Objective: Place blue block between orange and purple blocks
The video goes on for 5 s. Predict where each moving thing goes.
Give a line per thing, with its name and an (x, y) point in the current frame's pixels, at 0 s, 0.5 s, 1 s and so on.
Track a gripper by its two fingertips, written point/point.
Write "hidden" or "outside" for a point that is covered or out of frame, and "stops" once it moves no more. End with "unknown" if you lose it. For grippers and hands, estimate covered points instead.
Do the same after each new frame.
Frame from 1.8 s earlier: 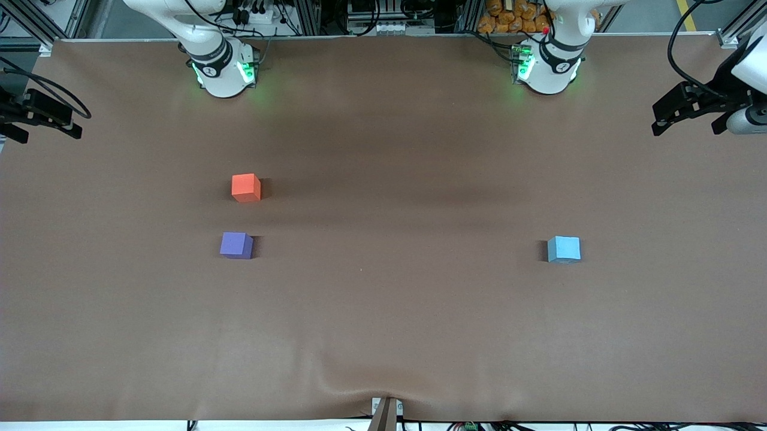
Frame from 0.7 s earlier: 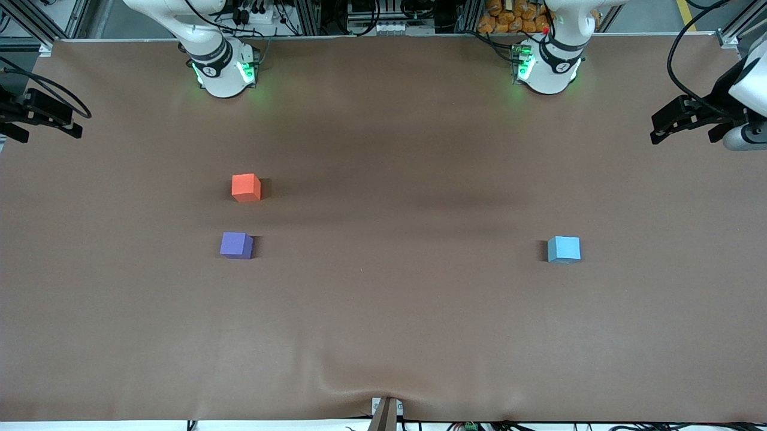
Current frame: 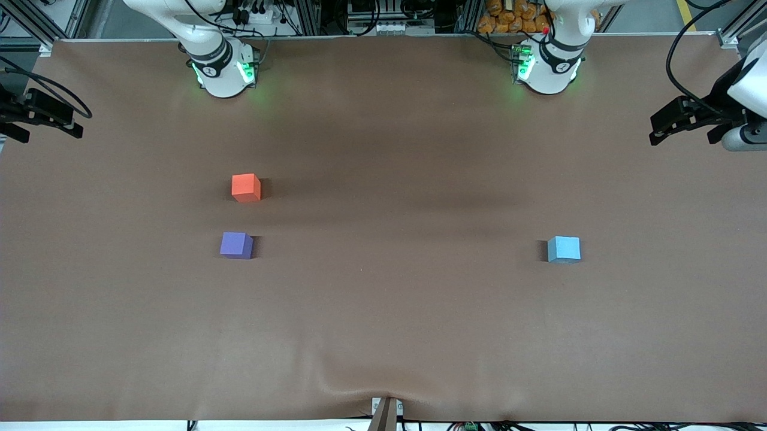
light blue block: (563, 249) (563, 249) (563, 249) (563, 249) (563, 249) (563, 249) (563, 249) (563, 249) (563, 249) (563, 249) (542, 253)
robot's left gripper: (653, 142)/(706, 140) (651, 144)/(704, 142) (651, 144)/(704, 142) (654, 148)/(707, 146) (637, 172)/(686, 171) (593, 207)/(633, 206) (574, 224)/(608, 222) (561, 239)/(593, 240) (554, 244)/(585, 245) (548, 247)/(575, 249) (533, 249)/(553, 253)
robot's right gripper: (30, 138)/(80, 133) (31, 138)/(81, 134) (32, 139)/(83, 134) (33, 138)/(84, 133) (32, 138)/(82, 133) (32, 137)/(83, 132) (33, 136)/(84, 131) (43, 145)/(93, 139) (82, 164)/(131, 154) (126, 186)/(171, 174) (148, 198)/(190, 185)

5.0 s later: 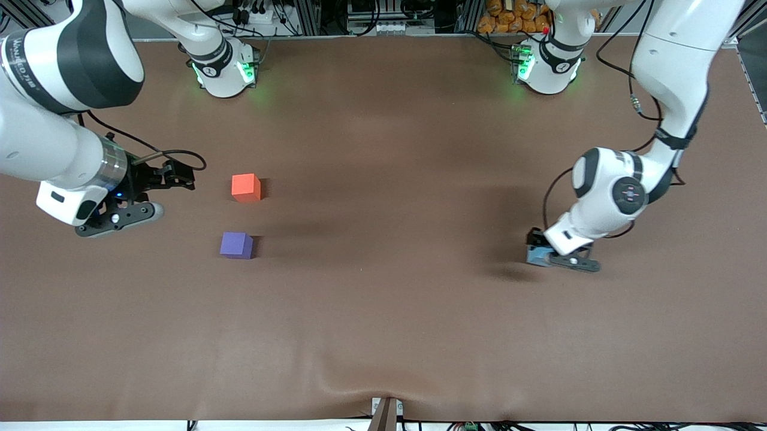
light blue block: (542, 253) hidden hidden hidden hidden (345, 190) (345, 190) (345, 190) (306, 199) (262, 208) (238, 213)
robot's left gripper: (533, 249)/(553, 253) (436, 226)/(457, 229) (346, 197)/(367, 195) (331, 191)/(355, 186) (355, 196)/(390, 185) (499, 197)/(544, 184) (617, 183)/(668, 174) (649, 162)/(701, 152) (646, 154)/(697, 148) (639, 154)/(689, 148) (639, 154)/(689, 148)
robot's right gripper: (148, 198)/(190, 185) (158, 194)/(199, 185) (163, 194)/(203, 185) (176, 202)/(213, 195) (223, 200)/(259, 193) (305, 183)/(339, 183) (331, 187)/(362, 186) (327, 192)/(357, 189) (332, 194)/(352, 193) (250, 215)/(273, 213) (220, 209)/(240, 207)

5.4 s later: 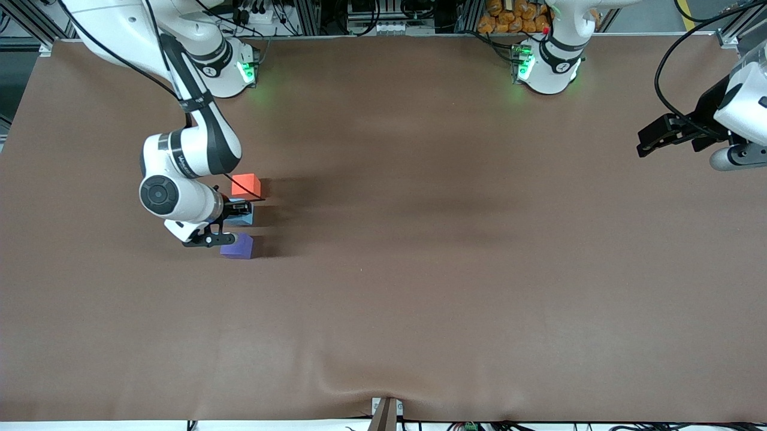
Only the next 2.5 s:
robot's left gripper: (640, 153)/(691, 148) (641, 153)/(692, 147) (643, 151)/(694, 145) (643, 150)/(694, 145) (649, 151)/(700, 145) (658, 152)/(709, 145)
robot's right gripper: (224, 212)/(244, 211) (228, 216)/(247, 215) (215, 216)/(247, 214) (135, 212)/(172, 214) (56, 162)/(102, 159) (46, 146)/(94, 144)

